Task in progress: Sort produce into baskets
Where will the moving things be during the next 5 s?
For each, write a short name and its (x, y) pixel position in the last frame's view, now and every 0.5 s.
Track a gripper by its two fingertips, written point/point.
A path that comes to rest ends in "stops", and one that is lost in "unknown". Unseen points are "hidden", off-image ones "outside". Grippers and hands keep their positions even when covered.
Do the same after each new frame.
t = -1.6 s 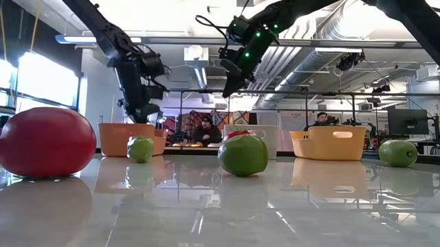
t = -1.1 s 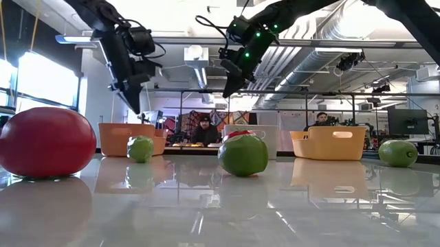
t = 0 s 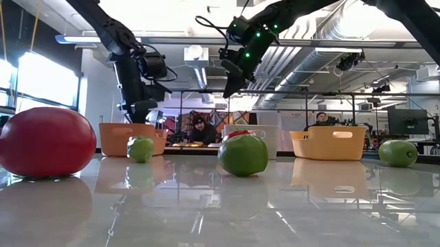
red tomato: (241, 148) (241, 148) (241, 148) (241, 148) (241, 148) (241, 148) (241, 148) (241, 146) (223, 122) (172, 109) (153, 106)
robot's left gripper: (141, 135)/(141, 135) (147, 133)/(147, 133) (140, 134)/(140, 134) (151, 116)/(151, 116) (157, 94)/(157, 94) (158, 92)/(158, 92) (157, 92)/(157, 92) (149, 98)/(149, 98) (143, 91)/(143, 91) (136, 86)/(136, 86) (135, 85)/(135, 85)
robot's right gripper: (224, 98)/(224, 98) (222, 97)/(222, 97) (213, 92)/(213, 92) (208, 91)/(208, 91) (218, 111)/(218, 111) (233, 111)/(236, 113) (232, 125)/(238, 128) (237, 141)/(241, 141) (218, 117)/(223, 117) (151, 85)/(161, 85) (152, 95)/(161, 96)

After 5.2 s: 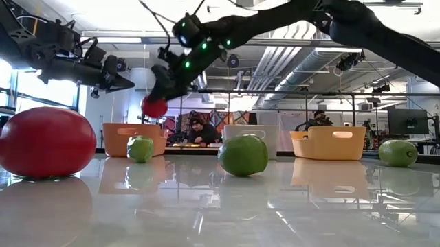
red tomato: (154, 107) (151, 118) (152, 125) (148, 131) (140, 139) stops
robot's left gripper: (135, 85)/(135, 85) (137, 85)/(137, 85) (137, 85)/(137, 85) (137, 86)/(137, 86) (137, 89)/(137, 89) (147, 88)/(147, 88) (153, 97)/(153, 97) (152, 98)/(152, 98) (141, 105)/(141, 105) (126, 132)/(126, 132) (133, 137)/(133, 137)
robot's right gripper: (150, 100)/(160, 101) (146, 113)/(156, 113) (145, 120)/(156, 120) (144, 120)/(157, 120) (156, 109)/(166, 108) (166, 113)/(166, 113) (170, 115)/(170, 115) (181, 125)/(181, 125) (222, 118)/(222, 118) (229, 119)/(229, 119) (228, 118)/(228, 118)

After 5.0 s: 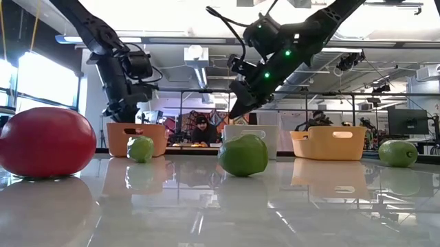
dark green lime: (243, 155) (243, 155) (243, 155) (243, 155) (247, 142) (253, 125) (280, 110) (316, 101) hidden hidden hidden
robot's left gripper: (133, 137)/(133, 137) (138, 129)/(138, 129) (150, 113)/(150, 113) (161, 95)/(161, 95) (166, 87)/(166, 87) (167, 85)/(167, 85) (169, 81)/(169, 81) (167, 84)/(167, 84) (166, 87)/(166, 87) (166, 89)/(166, 89) (170, 95)/(170, 95)
robot's right gripper: (229, 118)/(229, 118) (235, 109)/(235, 109) (235, 112)/(236, 113) (234, 103)/(234, 114) (244, 149)/(242, 151) (234, 153)/(234, 152) (283, 98)/(287, 97) (321, 119)/(327, 117) (326, 139)/(332, 137) (324, 140)/(337, 135) (322, 106)/(341, 107)

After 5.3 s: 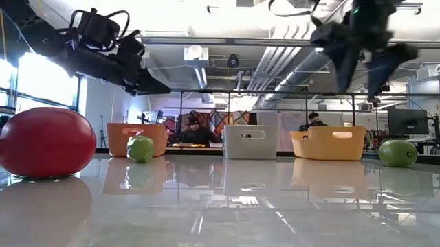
light green lime: hidden hidden hidden hidden hidden (373, 121) (272, 106) (237, 121) hidden hidden hidden
robot's left gripper: (171, 91)/(171, 91) (173, 87)/(173, 87) (175, 83)/(175, 83) (176, 82)/(176, 82) (175, 84)/(175, 84) (176, 81)/(176, 81) (174, 85)/(174, 85) (172, 90)/(172, 90) stops
robot's right gripper: (344, 95)/(369, 100) outside outside outside outside (409, 132)/(433, 132) (249, 103)/(258, 107) (230, 118)/(238, 121) (230, 130)/(238, 133) (224, 125)/(241, 130) (233, 132)/(234, 132)

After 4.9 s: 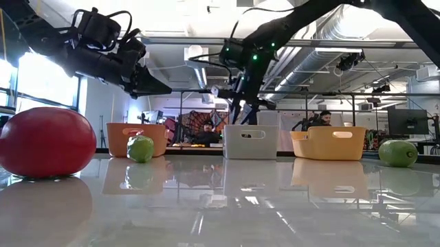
robot's left gripper: (172, 92)/(172, 92) (172, 92)/(172, 92) (171, 93)/(171, 93) (171, 93)/(171, 93) (171, 93)/(171, 93) (168, 100)/(168, 100) (160, 103)/(160, 103) (122, 82)/(122, 82) (58, 31)/(58, 31) (36, 62)/outside (87, 109)/(45, 94)
robot's right gripper: (231, 127)/(237, 128) (231, 140)/(232, 140) (253, 130)/(253, 130) (258, 133)/(258, 133) (265, 136)/(265, 136) (243, 130)/(243, 130) (216, 115)/(216, 115) (214, 104)/(214, 104) (234, 78)/(234, 78) (236, 82)/(236, 82) (239, 88)/(239, 88)

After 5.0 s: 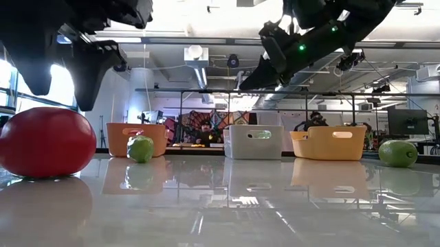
red tomato: (47, 143) (48, 143) (59, 142) (69, 142) (74, 143) (74, 143) (76, 144) (80, 135) (99, 103) (116, 99) (125, 119)
robot's left gripper: (87, 109)/(45, 94) (78, 129)/(25, 116) (79, 126)/(35, 116) (106, 91)/(94, 84) (108, 85)/(95, 72) (95, 125)/(62, 115) (99, 138)/(66, 133) (98, 132)/(74, 127) (114, 90)/(108, 82) (120, 88)/(126, 88) (127, 111)/(134, 113)

